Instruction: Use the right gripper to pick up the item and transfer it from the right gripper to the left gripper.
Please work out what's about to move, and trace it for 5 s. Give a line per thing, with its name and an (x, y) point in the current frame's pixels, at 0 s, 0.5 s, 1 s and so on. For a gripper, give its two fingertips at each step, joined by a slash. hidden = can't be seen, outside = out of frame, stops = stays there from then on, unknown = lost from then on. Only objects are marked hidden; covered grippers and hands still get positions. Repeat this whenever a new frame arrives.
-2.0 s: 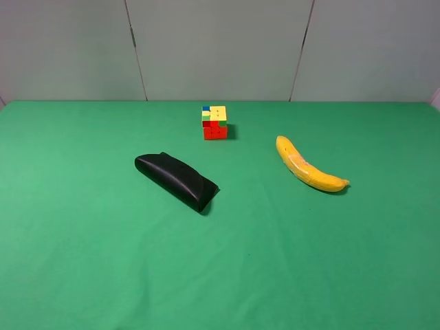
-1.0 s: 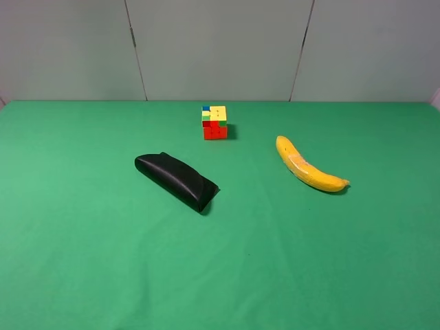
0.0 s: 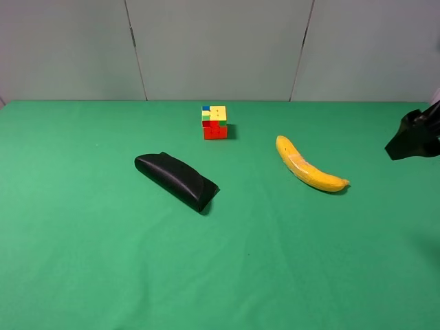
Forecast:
yellow banana: (307, 169) (307, 169) (307, 169) (310, 171) (312, 172) (315, 173) (316, 173) (293, 167) (271, 161) (243, 159) (221, 179)
right gripper: (389, 155)/(419, 153) (330, 189)/(356, 186) (318, 202)/(340, 198) (319, 200)/(337, 195) (319, 198)/(333, 192) (320, 196)/(331, 189) (321, 195)/(331, 188) (303, 195)/(309, 185) (285, 194)/(287, 182) (265, 201)/(262, 188) (252, 226)/(243, 209)

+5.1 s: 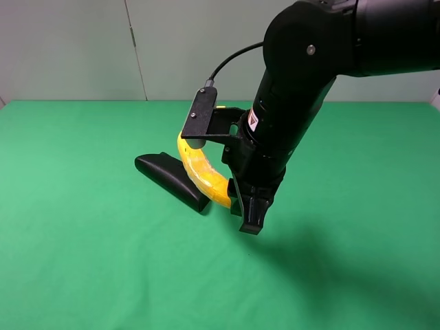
yellow banana: (216, 184) (217, 186) (212, 177) (207, 174) (203, 176) (201, 176) (200, 176) (199, 177) (195, 178) (189, 179) (184, 180)
left gripper: outside outside outside outside (75, 162)/(27, 184) (123, 133)/(85, 167) (153, 114)/(125, 160) (168, 112)/(144, 163) (172, 120)/(150, 168) (173, 115)/(154, 165) (175, 110)/(158, 162)
right gripper: (250, 232)/(239, 214) (252, 234)/(241, 216) (251, 225)/(237, 207) (249, 221)/(233, 205) (247, 223)/(230, 207) (245, 223)/(228, 208) (243, 223)/(225, 208) (242, 223)/(224, 209) (239, 225)/(221, 210) (236, 227)/(216, 214) (233, 230)/(211, 218)

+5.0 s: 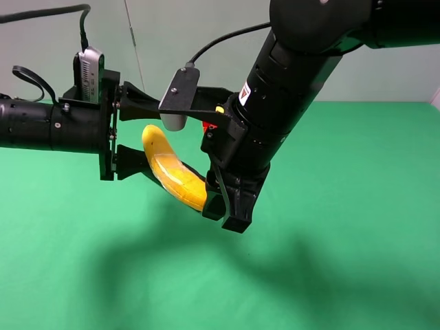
yellow banana: (184, 180) (184, 179) (185, 179) (185, 179) (185, 179) (185, 180) (185, 182) (184, 185) (184, 186) (184, 187) (154, 191)
left gripper: (175, 110)/(158, 162) (173, 127)/(158, 151) (173, 130)/(158, 149) (173, 130)/(158, 149) (173, 130)/(158, 149) (173, 130)/(158, 150) (173, 132)/(158, 151) (173, 134)/(158, 152) (173, 136)/(158, 153) (173, 136)/(158, 153) (149, 140)/(131, 154)
right gripper: (233, 230)/(211, 218) (233, 230)/(211, 218) (232, 230)/(211, 218) (223, 219)/(231, 210) (232, 192)/(270, 188) (283, 144)/(333, 142) outside outside outside outside outside

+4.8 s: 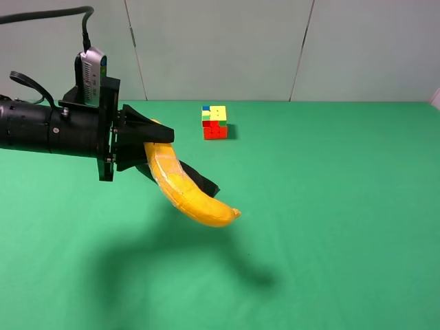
yellow banana: (184, 187) (122, 195) (60, 202) (45, 192) (43, 177) (46, 168) (55, 171) (64, 173) (66, 174) stops
left gripper: (173, 136)/(158, 153) (123, 143)/(101, 156) (72, 151)/(45, 160) (61, 147)/(35, 153) (63, 139)/(40, 142) (68, 136)/(46, 137) (76, 141)/(55, 141) (85, 145)/(64, 146) (91, 145)/(60, 149) (97, 143)/(54, 152) (89, 116)/(40, 126)

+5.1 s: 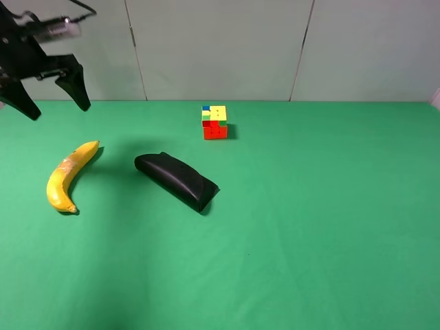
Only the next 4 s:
left gripper: (87, 108)/(36, 118) (47, 52)/(0, 62) outside outside outside outside outside outside outside

